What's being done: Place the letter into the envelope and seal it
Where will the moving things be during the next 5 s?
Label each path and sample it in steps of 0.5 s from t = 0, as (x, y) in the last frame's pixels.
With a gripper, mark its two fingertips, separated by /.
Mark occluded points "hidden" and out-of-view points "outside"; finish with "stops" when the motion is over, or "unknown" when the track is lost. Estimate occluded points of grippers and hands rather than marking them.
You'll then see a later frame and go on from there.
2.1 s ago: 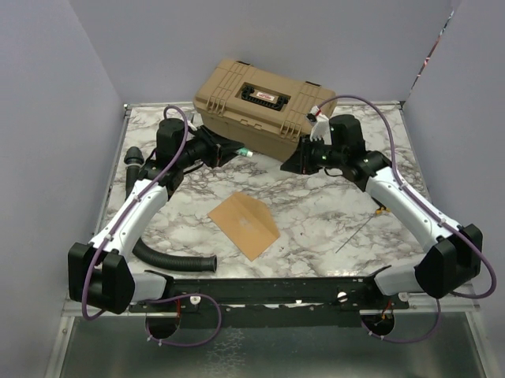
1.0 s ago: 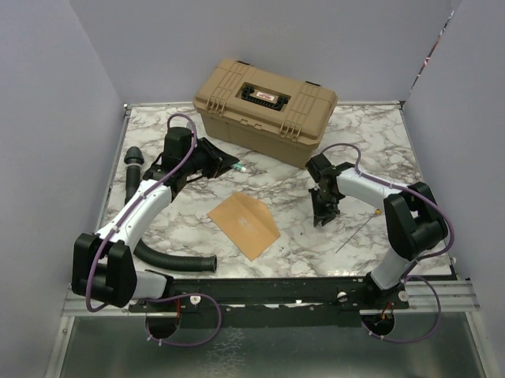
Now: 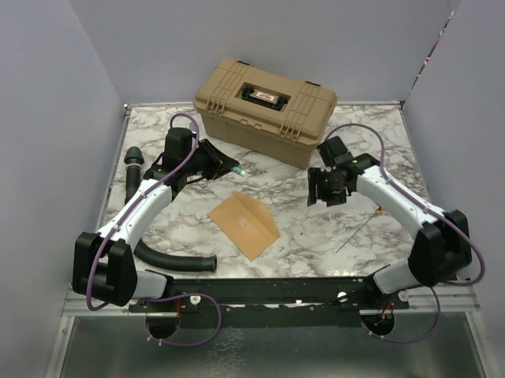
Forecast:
green and white glue stick: (235, 169) (244, 169) (252, 169) (255, 163) (253, 154) (255, 153) (261, 152) (264, 152) (266, 153) (263, 148) (261, 150)
robot's left gripper: (236, 165)/(238, 163) (252, 169)/(254, 168) (260, 166)/(262, 165) (264, 160)/(272, 155) (262, 150)/(266, 148) (261, 150)/(263, 150) (268, 149)/(270, 151) (270, 151)/(272, 153) (272, 153)/(274, 155) (268, 146)/(270, 148) (268, 150)/(270, 153)
robot's right gripper: (309, 204)/(326, 205) (272, 174)/(283, 167) (255, 182)/(261, 174) (258, 173)/(259, 172) (255, 162)/(256, 162) (253, 165)/(266, 163) (261, 134)/(275, 129) (258, 141)/(266, 140) (259, 146)/(263, 144) (260, 140)/(261, 140) (261, 142)/(273, 145)

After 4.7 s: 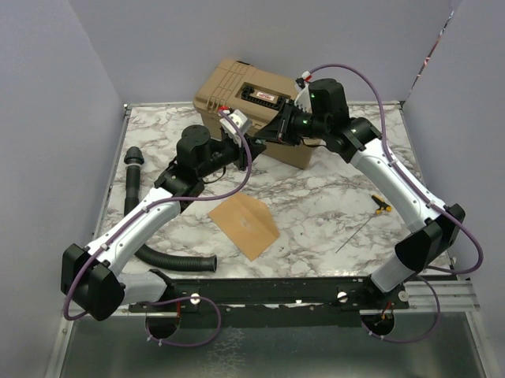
green and white glue stick: (260, 143) (263, 154) (266, 165) (266, 165) (266, 166) (265, 175) (263, 177) (260, 170) (258, 178) (259, 186) (260, 193)
robot's left gripper: (263, 142)/(266, 145) (270, 155)/(272, 159) (276, 171)/(276, 175) (273, 165)/(274, 168) (267, 158)/(269, 161) (272, 177)/(273, 181) (270, 179)/(271, 182) (266, 170)/(267, 173) (261, 174)/(263, 177) (269, 196)/(269, 199) (269, 201)/(269, 204)
robot's right gripper: (258, 137)/(258, 138) (267, 150)/(277, 148) (269, 165)/(272, 158) (269, 158)/(269, 158) (264, 142)/(275, 148) (271, 176)/(276, 170) (267, 175)/(270, 172) (265, 164)/(265, 164) (257, 151)/(272, 157) (267, 191)/(271, 180) (267, 197)/(268, 187)

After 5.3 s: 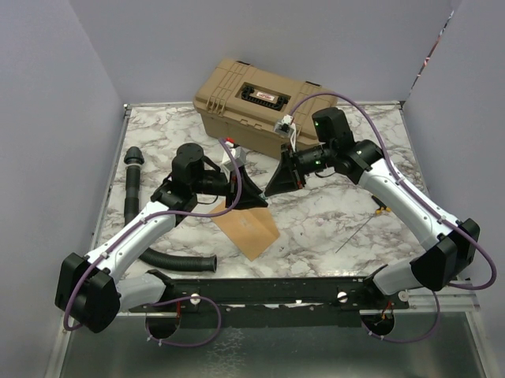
green and white glue stick: (261, 198) (257, 187) (254, 179) (256, 180) (257, 180) (255, 178) (252, 179) (251, 178) (248, 176) stops
robot's left gripper: (268, 200)/(268, 203) (261, 182)/(262, 185) (261, 178)/(262, 181) (266, 187)/(266, 191) (266, 187)/(267, 190) (261, 177)/(262, 180) (258, 179)/(259, 182) (256, 175)/(258, 179) (247, 172)/(257, 186) (247, 181)/(249, 184) (247, 181)/(249, 184)
robot's right gripper: (265, 192)/(265, 192) (259, 175)/(259, 175) (250, 164)/(264, 168) (259, 189)/(265, 182) (262, 182)/(262, 182) (256, 167)/(263, 171) (248, 169)/(257, 172) (251, 173)/(252, 174) (251, 169)/(252, 170) (251, 170)/(252, 171) (242, 174)/(250, 178)

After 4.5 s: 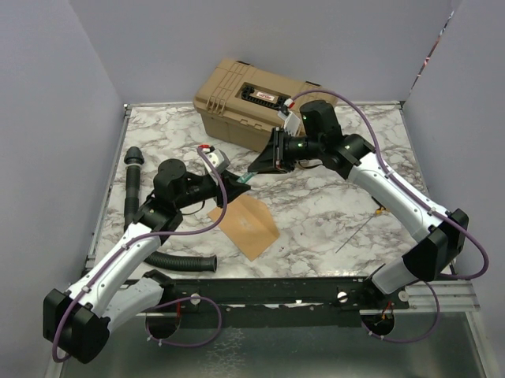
brown envelope: (245, 224) (245, 224) (245, 224) (245, 224) (245, 224) (245, 224) (245, 224) (246, 222) (247, 218) stops
green and white glue stick: (248, 176) (246, 176) (244, 176) (255, 173) (264, 171) hidden hidden hidden hidden hidden hidden
robot's left gripper: (247, 181)/(249, 184) (247, 181)/(249, 184) (248, 180)/(250, 183) (241, 172)/(253, 188) (219, 179)/(240, 193) (229, 199)/(235, 197) (229, 217)/(230, 217) (228, 214)/(228, 214) (228, 213)/(228, 213) (228, 212)/(228, 212) (228, 196)/(229, 196)
robot's right gripper: (251, 170)/(252, 171) (242, 174)/(250, 178) (240, 178)/(244, 180) (243, 181)/(245, 181) (261, 177)/(264, 176) (245, 214)/(248, 212) (243, 222)/(246, 221) (242, 220)/(245, 219) (243, 218)/(246, 216) (242, 212)/(245, 211) (248, 211)/(252, 211)

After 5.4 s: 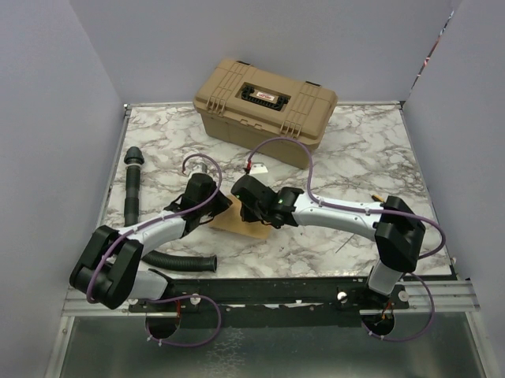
robot's left gripper: (231, 201)/(231, 201) (233, 214)/(233, 214) (233, 214)/(233, 214) (232, 214)/(232, 214) (232, 213)/(232, 213) (232, 213)/(232, 213) (232, 213)/(232, 213) (232, 213)/(232, 213) (232, 213)/(232, 213) (232, 213)/(232, 213) (236, 205)/(237, 205)
robot's right gripper: (244, 212)/(248, 211) (248, 220)/(252, 219) (244, 217)/(248, 216) (254, 223)/(258, 222) (242, 216)/(245, 215) (252, 221)/(256, 220) (242, 216)/(246, 215) (257, 223)/(260, 223) (244, 216)/(247, 216) (257, 218)/(261, 217) (290, 209)/(293, 209)

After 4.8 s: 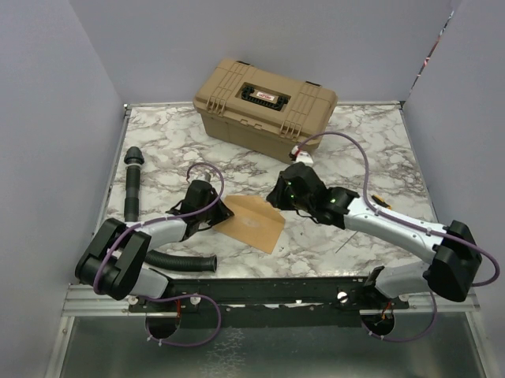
robot's left gripper: (234, 213)/(234, 213) (236, 202)/(239, 200) (233, 212)/(240, 209) (233, 214)/(241, 211) (237, 214)/(238, 213) (235, 225)/(235, 225) stops
robot's right gripper: (271, 197)/(274, 198) (298, 222)/(301, 224) (308, 233)/(312, 236) (308, 225)/(320, 240) (307, 216)/(311, 221) (286, 208)/(289, 210) (276, 206)/(278, 207) (264, 212)/(266, 213) (264, 207)/(266, 208) (275, 201)/(278, 203) (265, 215)/(268, 216)

